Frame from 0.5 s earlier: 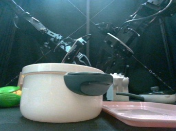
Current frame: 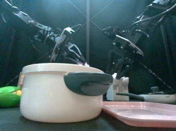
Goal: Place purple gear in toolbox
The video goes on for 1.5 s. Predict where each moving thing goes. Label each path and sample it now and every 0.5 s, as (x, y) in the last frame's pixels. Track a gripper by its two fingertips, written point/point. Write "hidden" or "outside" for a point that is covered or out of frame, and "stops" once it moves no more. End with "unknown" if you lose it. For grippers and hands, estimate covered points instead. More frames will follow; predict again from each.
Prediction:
purple gear: (84, 66) (63, 50) (54, 62) hidden
left gripper: (86, 63)/(82, 65) (64, 47)/(60, 49) (55, 59)/(51, 60) (54, 66)/(50, 68)
right gripper: (117, 79)/(107, 76) (119, 82)/(109, 79) (118, 82)/(109, 79) (119, 85)/(111, 82)

